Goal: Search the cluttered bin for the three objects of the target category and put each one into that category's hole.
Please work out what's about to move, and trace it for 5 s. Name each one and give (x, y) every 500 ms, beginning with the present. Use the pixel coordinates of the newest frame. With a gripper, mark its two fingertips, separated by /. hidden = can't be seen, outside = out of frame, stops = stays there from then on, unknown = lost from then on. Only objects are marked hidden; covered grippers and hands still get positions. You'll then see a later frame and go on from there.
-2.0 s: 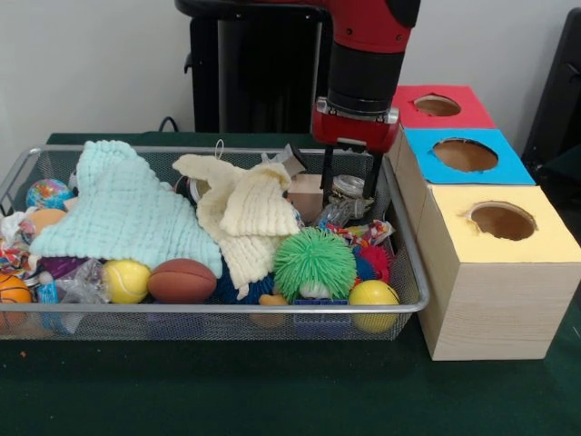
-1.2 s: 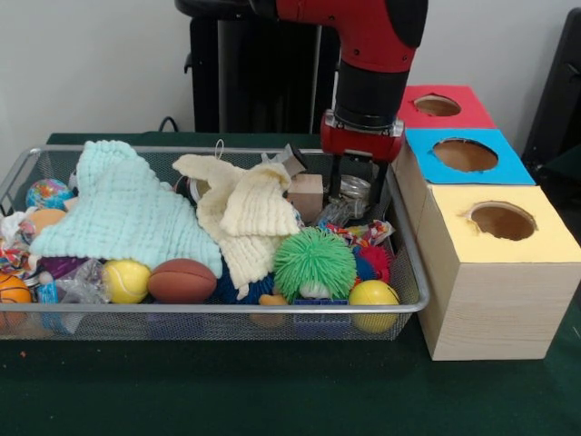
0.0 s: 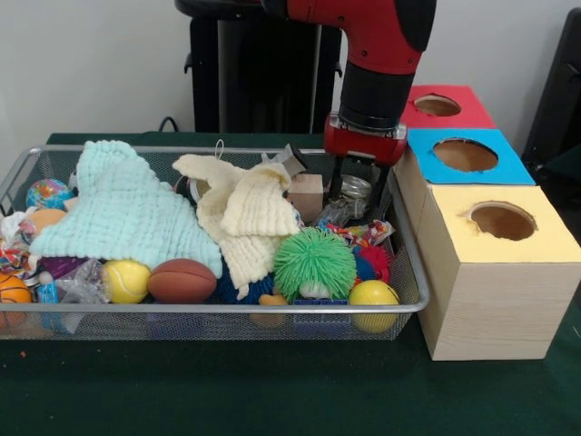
gripper: (364, 204)/(335, 199) (359, 206)/(330, 201) (351, 208)/(322, 202) (351, 210)/(322, 203) (348, 214)/(325, 208) (331, 211)/(331, 211) (327, 212)/(327, 212) (325, 221)/(295, 213) (337, 220)/(307, 212) (349, 220)/(320, 213) (353, 223)/(324, 216)

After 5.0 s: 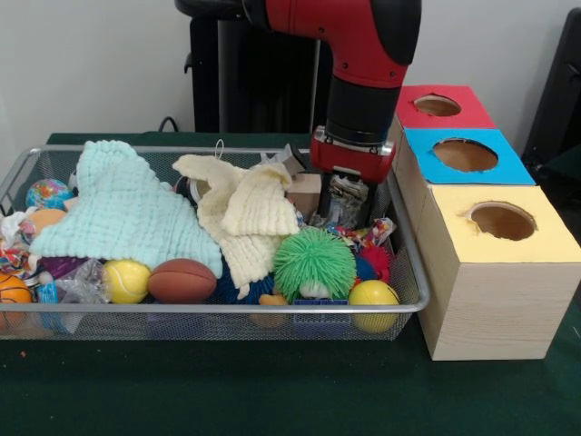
gripper: (353, 223)/(324, 217) (341, 225)/(341, 225) (343, 224)/(343, 224) (362, 229)/(333, 223) (366, 219)/(338, 212) (361, 207)/(334, 200) (360, 209)/(333, 202) (356, 215)/(328, 206) (355, 214)/(327, 206) (354, 215)/(326, 206) (346, 224)/(319, 215)

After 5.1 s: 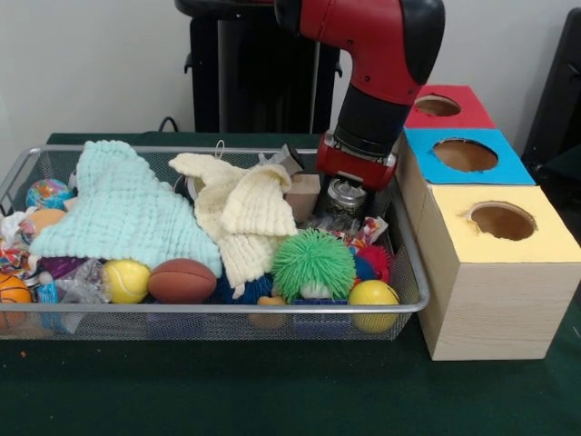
crushed clear plastic bottle: (330, 227) (327, 233) (325, 233) (325, 224) (333, 192) (349, 157) (358, 146) (374, 130) (388, 122) (400, 119) (411, 118)
gripper: (345, 227)/(318, 218) (345, 231)/(324, 224) (344, 229)/(328, 223) (345, 220)/(330, 215) (351, 165)/(351, 165) (369, 136)/(369, 136) (378, 126)/(378, 126) (393, 111)/(393, 111) (408, 104)/(408, 104) (421, 106)/(421, 106) (439, 111)/(439, 111)

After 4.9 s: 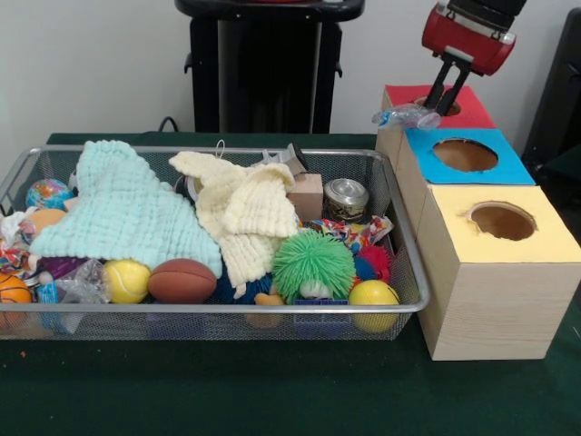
crushed clear plastic bottle: (407, 117) (428, 121) (431, 127) stops
gripper: (432, 110)/(432, 110) (455, 114)/(455, 114) (479, 122)/(479, 122) (491, 127)/(491, 127) (505, 108)/(504, 108) (497, 83)/(497, 83) (460, 75)/(460, 75) (445, 70)/(445, 70) (433, 73)/(433, 73) (424, 82)/(424, 82) (413, 100)/(413, 100)

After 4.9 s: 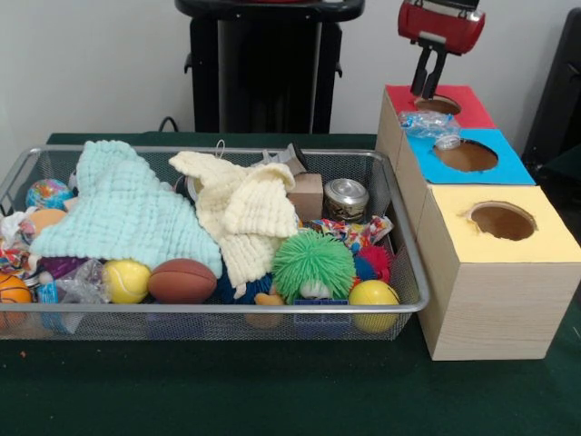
gripper: (416, 94)/(416, 94) (409, 105)/(409, 105) (408, 107)/(408, 107) (411, 107)/(411, 107) (411, 107)/(411, 107) (411, 108)/(411, 108) (411, 108)/(411, 108) (411, 109)/(411, 109) (414, 105)/(414, 105) (428, 95)/(428, 95) (432, 94)/(432, 94)

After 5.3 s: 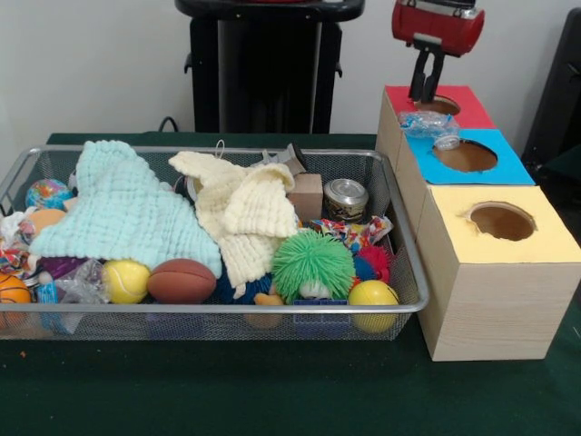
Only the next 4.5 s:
crushed clear plastic bottle: (430, 127) (430, 127) (430, 127) (447, 129) (459, 137) (463, 146) hidden hidden hidden hidden
gripper: (418, 99)/(418, 99) (370, 108)/(370, 108) (369, 110)/(369, 110) (398, 114)/(398, 114) (417, 119)/(417, 119) (418, 110)/(418, 110) (410, 66)/(410, 66) (372, 87)/(372, 87) (326, 132)/(326, 132) (305, 157)/(305, 157)

